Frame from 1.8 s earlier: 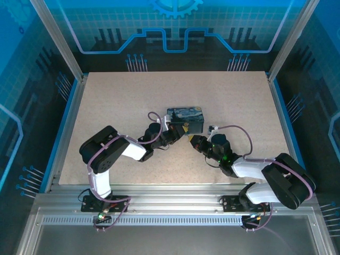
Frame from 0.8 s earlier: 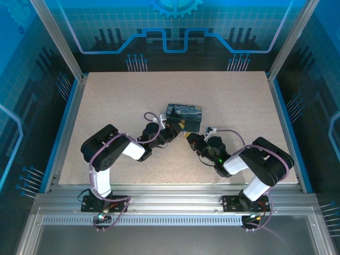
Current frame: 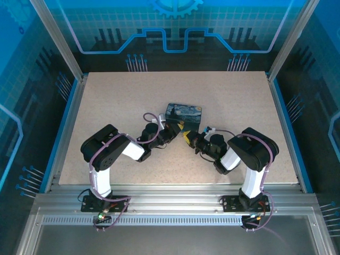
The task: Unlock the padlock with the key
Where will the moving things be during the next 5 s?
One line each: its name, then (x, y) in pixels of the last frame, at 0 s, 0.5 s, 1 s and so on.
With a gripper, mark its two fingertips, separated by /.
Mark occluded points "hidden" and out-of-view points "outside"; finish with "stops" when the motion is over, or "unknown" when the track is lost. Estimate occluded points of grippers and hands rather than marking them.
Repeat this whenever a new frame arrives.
small blue padlock: (183, 129) (183, 129) (184, 129) (184, 131) (187, 136) stops
small key on ring: (184, 133) (184, 133) (185, 134) (185, 136) (188, 140) stops
robot's left gripper: (182, 128)/(182, 127) (182, 128)/(182, 127) (182, 128)/(182, 127) (183, 129)/(183, 129) (186, 134)/(186, 134) stops
robot's right gripper: (185, 133)/(185, 134) (185, 133)/(185, 133) (185, 133)/(185, 133) (186, 135)/(186, 135) (191, 135)/(193, 138) (197, 141)/(202, 142) (187, 144)/(194, 143) (186, 142)/(192, 140) stops

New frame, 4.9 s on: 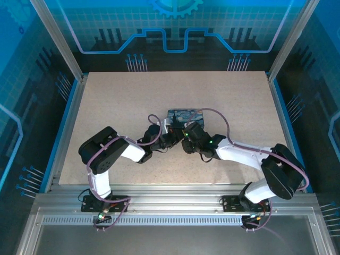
robot's left gripper: (185, 134)/(186, 134) (185, 134)/(186, 134) (185, 134)/(185, 133) (185, 134)/(185, 133) (183, 137)/(184, 137) (181, 141)/(182, 139) (180, 140)/(182, 139) (175, 141)/(179, 139) (170, 144)/(175, 141) stops

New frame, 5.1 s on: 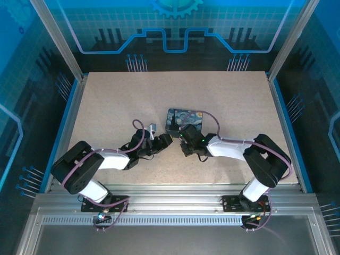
small blue padlock: (182, 139) (180, 141) (179, 142) (179, 143) (178, 144) (177, 144) (177, 145) (181, 143) (192, 141) (211, 135) (214, 134)
small key on ring: (182, 143) (180, 145) (178, 145) (177, 145) (176, 146) (174, 146) (173, 147) (180, 146) (191, 145) (210, 140) (214, 139)
robot's left gripper: (167, 143)/(172, 139) (162, 143)/(168, 139) (159, 145)/(166, 140) (157, 147)/(164, 143) (156, 149)/(163, 144) (156, 148)/(164, 144) stops
robot's right gripper: (187, 146)/(188, 145) (186, 146)/(186, 146) (185, 146)/(185, 146) (184, 146)/(184, 146) (183, 146)/(183, 146) (182, 145)/(182, 145) (179, 145)/(180, 145) (182, 143)/(182, 143) (189, 137)/(189, 137) (215, 127)/(216, 127) (224, 128)/(224, 128)

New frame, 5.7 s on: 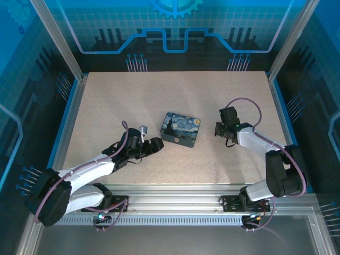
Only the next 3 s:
robot's left gripper: (153, 148)/(163, 144) (153, 148)/(163, 144) (149, 147)/(160, 142) (133, 130)/(149, 126) (106, 119)/(125, 116) (106, 122)/(124, 120) (110, 120)/(128, 119)
robot's right gripper: (222, 129)/(223, 129) (222, 135)/(224, 135) (219, 132)/(230, 134) (217, 129)/(236, 131) (228, 123)/(248, 124) (229, 122)/(248, 122) (222, 121)/(241, 120)

